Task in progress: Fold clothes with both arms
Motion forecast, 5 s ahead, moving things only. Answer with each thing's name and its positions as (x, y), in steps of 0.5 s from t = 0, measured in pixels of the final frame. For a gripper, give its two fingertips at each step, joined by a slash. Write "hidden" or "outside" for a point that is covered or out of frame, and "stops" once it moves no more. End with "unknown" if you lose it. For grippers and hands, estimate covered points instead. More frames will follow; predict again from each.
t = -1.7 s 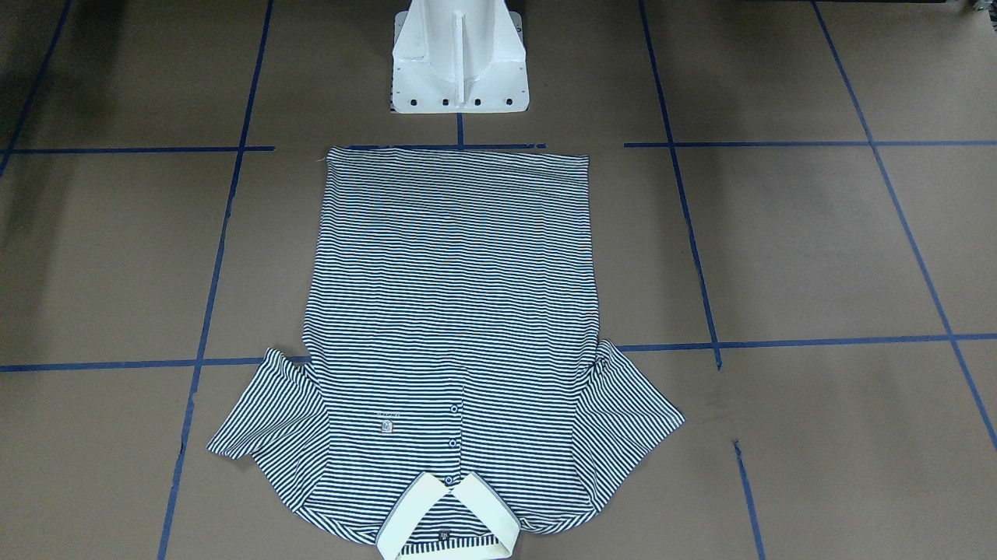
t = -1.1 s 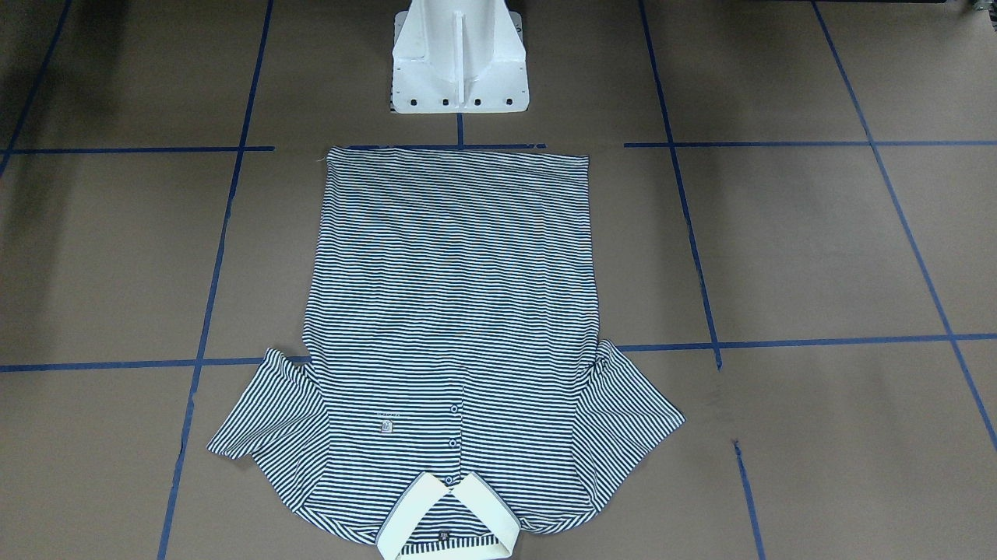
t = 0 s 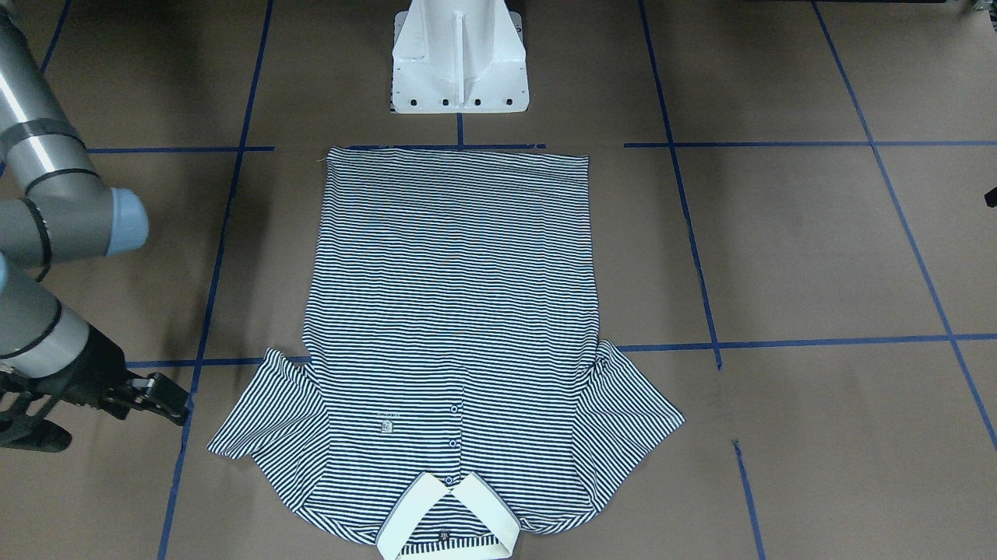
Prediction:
robot's left gripper: outside/(988, 205) outside/(988, 204) outside/(987, 204) outside/(988, 204) outside/(988, 203) outside/(987, 203) outside/(988, 204) outside/(987, 205) (988, 259)/(931, 238) (855, 321)/(797, 309) (740, 377)/(691, 371)
robot's right gripper: (175, 413)/(118, 410) (225, 449)/(190, 442) (230, 451)/(198, 444) (234, 454)/(206, 448) (233, 454)/(232, 454) (269, 437)/(269, 437) (363, 390)/(363, 390) (381, 434)/(381, 434) (370, 460)/(359, 458) (390, 411)/(334, 409) (346, 325)/(285, 331)

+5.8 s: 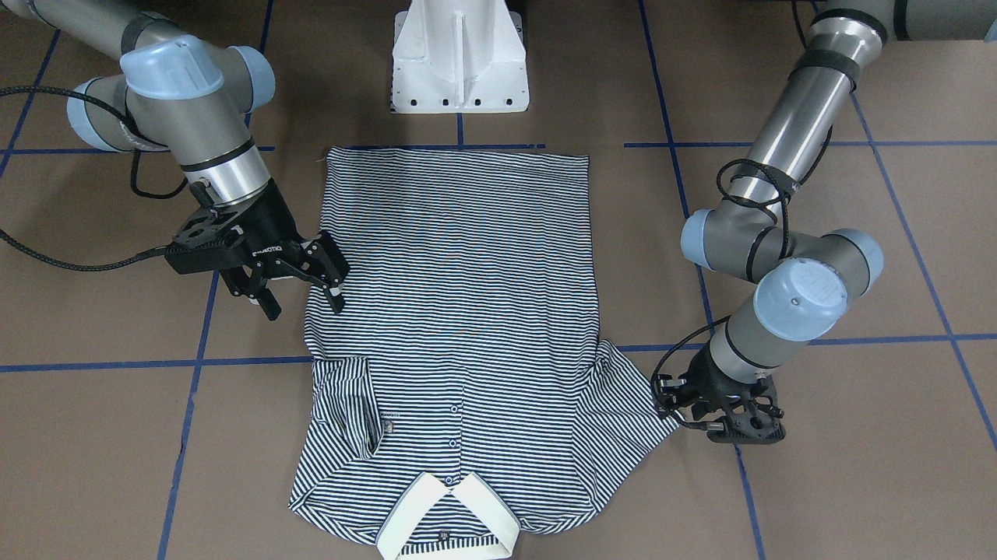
robot's left gripper: (691, 415)/(659, 413) (690, 419)/(662, 418) (670, 420)/(670, 420) (639, 419)/(639, 419) (562, 406)/(561, 406) (547, 431)/(547, 431) (529, 441)/(515, 438) (537, 398)/(485, 371) (569, 320)/(514, 293) (663, 263)/(611, 234) (708, 253)/(657, 228)
robot's right gripper: (340, 311)/(280, 317) (344, 310)/(285, 317) (345, 310)/(286, 316) (345, 310)/(286, 316) (345, 310)/(286, 317) (343, 312)/(284, 318) (344, 309)/(285, 316) (337, 302)/(280, 313) (324, 275)/(268, 285) (314, 216)/(261, 211) (354, 176)/(312, 164)

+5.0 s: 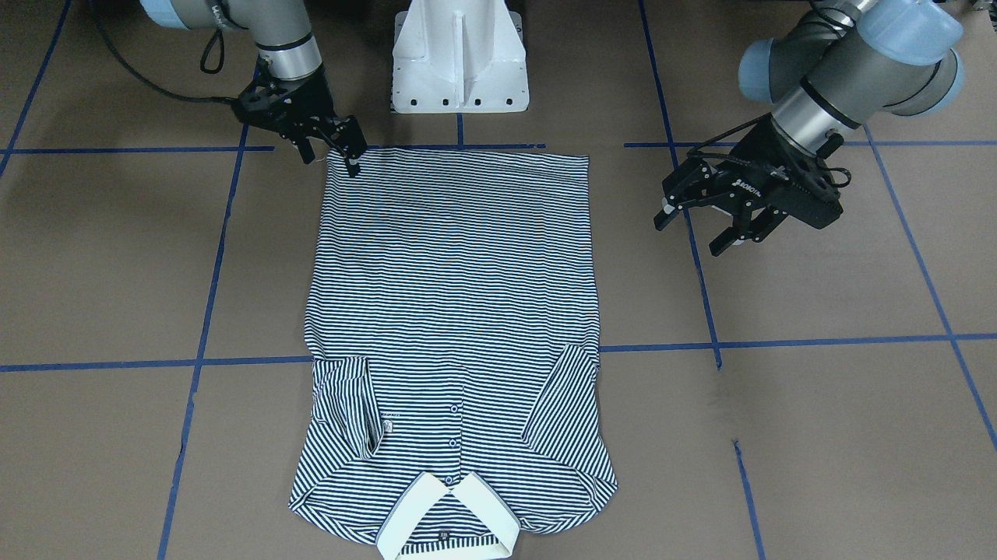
striped polo shirt with white collar: (453, 352) (453, 352) (453, 352) (453, 352) (453, 352) (453, 352) (453, 352) (453, 352) (453, 350) (452, 343) (449, 300)
robot's left gripper: (708, 253)/(656, 228) (715, 252)/(664, 229) (714, 251)/(663, 228) (713, 251)/(663, 227) (699, 240)/(650, 219) (633, 184)/(589, 180) (612, 165)/(573, 168) (600, 161)/(572, 164) (590, 163)/(580, 164) (569, 142)/(569, 142) (562, 79)/(561, 79)
robot's right gripper: (353, 177)/(310, 165) (362, 162)/(327, 147) (355, 166)/(324, 151) (347, 163)/(330, 154) (338, 150)/(338, 149) (338, 144)/(337, 144) (339, 143)/(338, 143) (339, 143)/(339, 142) (340, 143)/(339, 142) (338, 134)/(338, 133) (325, 85)/(324, 85)

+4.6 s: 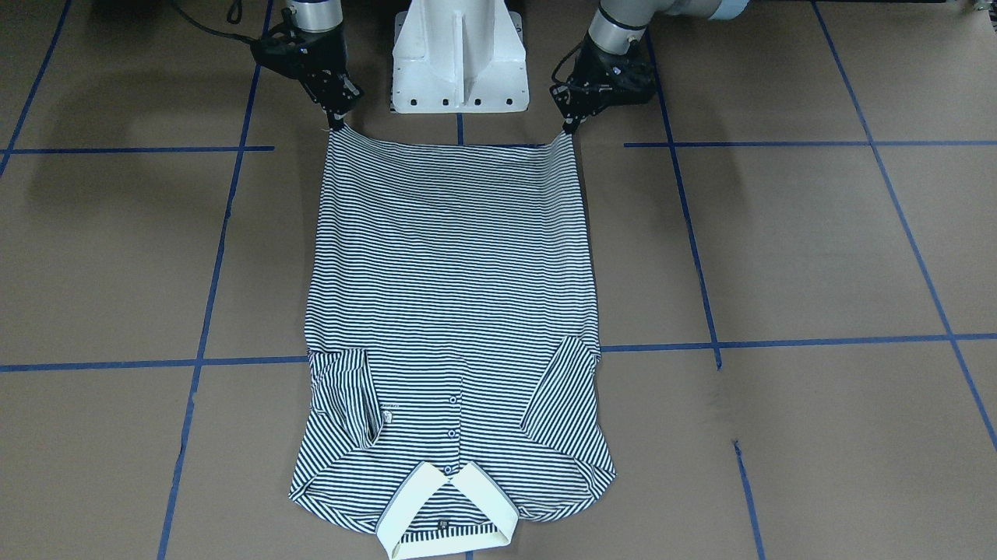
striped polo shirt with white collar: (452, 342) (449, 294) (450, 315) (452, 344) (453, 362) stops
robot's left gripper: (567, 133)/(566, 133) (562, 77)/(561, 77) (564, 161)/(564, 161) (579, 307)/(578, 307) (613, 385)/(612, 385) (623, 407)/(622, 407) (623, 406)/(623, 407) (623, 406)/(615, 407) (624, 404)/(611, 406) stops
robot's right gripper: (337, 130)/(337, 129) (323, 82)/(323, 82) (337, 157)/(336, 157) (318, 291)/(317, 291) (299, 390)/(298, 390) (300, 419)/(299, 419) (305, 424)/(304, 424) (317, 432)/(301, 424) (315, 383)/(295, 375) (334, 308)/(310, 296) (324, 297)/(300, 285)

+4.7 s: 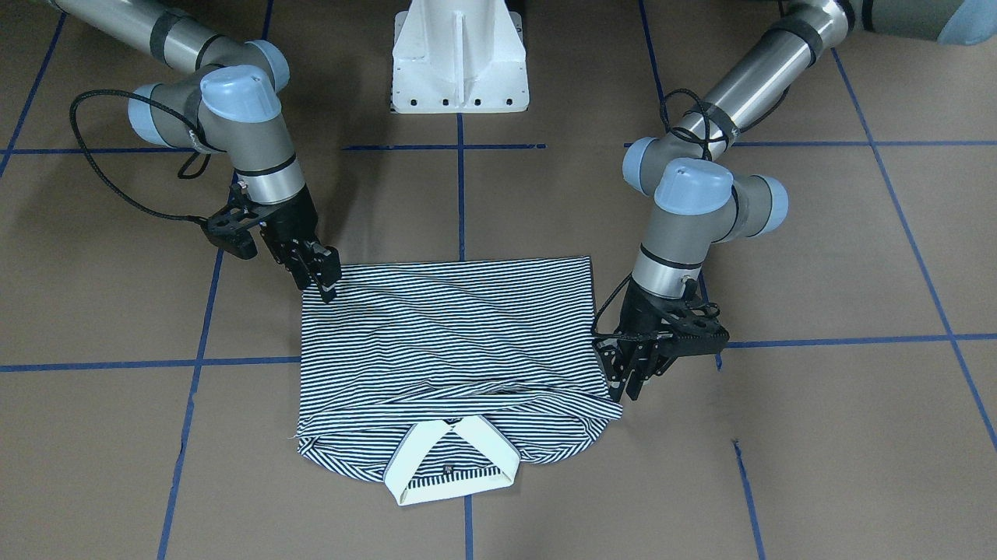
striped polo shirt with white collar: (453, 369) (453, 369) (453, 369) (453, 369) (425, 319) (396, 269) (392, 250) (387, 232) (383, 213) stops
robot's left gripper: (629, 398)/(613, 400) (627, 396)/(610, 398) (627, 396)/(609, 398) (627, 396)/(608, 398) (625, 395)/(607, 397) (616, 390)/(597, 391) (586, 355)/(567, 354) (565, 253)/(544, 251) (546, 207)/(521, 208) stops
robot's right gripper: (331, 301)/(307, 289) (319, 293)/(296, 281) (322, 281)/(299, 270) (318, 272)/(307, 267) (306, 239)/(306, 239) (331, 108)/(331, 108) (346, 60)/(326, 55) (327, 137)/(294, 127) (302, 192)/(268, 181) (299, 199)/(265, 187) (298, 200)/(265, 188)

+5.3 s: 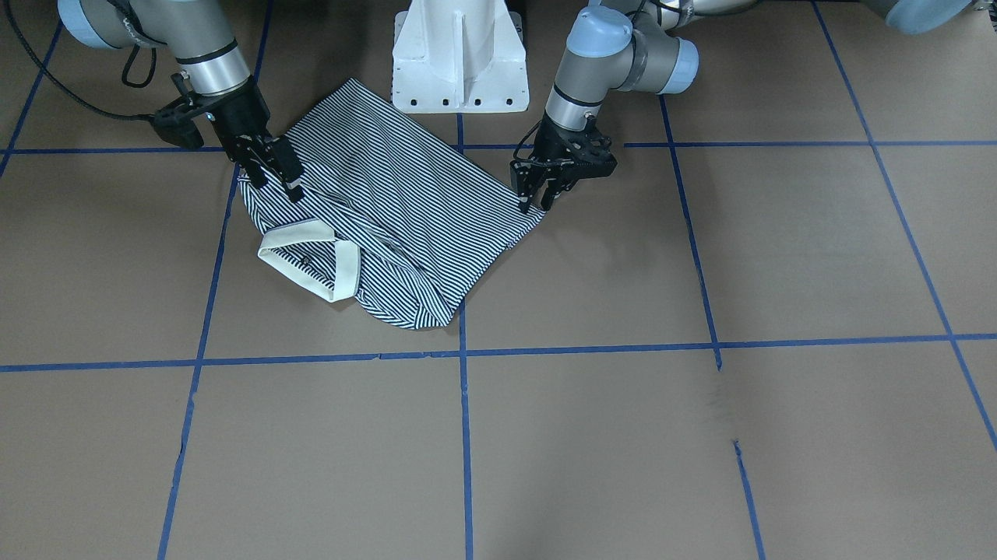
striped polo shirt with white collar: (383, 213) (383, 213) (424, 246) (469, 283) (481, 298) (491, 311) (500, 322) stops
robot's left gripper: (544, 209)/(520, 212) (535, 215)/(534, 215) (565, 249)/(564, 249) (599, 371)/(597, 371) (604, 448)/(601, 449) (629, 393)/(602, 393) (635, 373)/(609, 372) stops
robot's right gripper: (298, 201)/(264, 189) (298, 202)/(264, 189) (299, 201)/(265, 188) (302, 194)/(268, 183) (313, 188)/(279, 179) (390, 195)/(352, 188) (471, 175)/(421, 172) (463, 175)/(412, 177) (460, 179)/(410, 184) (455, 188)/(405, 195) (454, 193)/(405, 200)

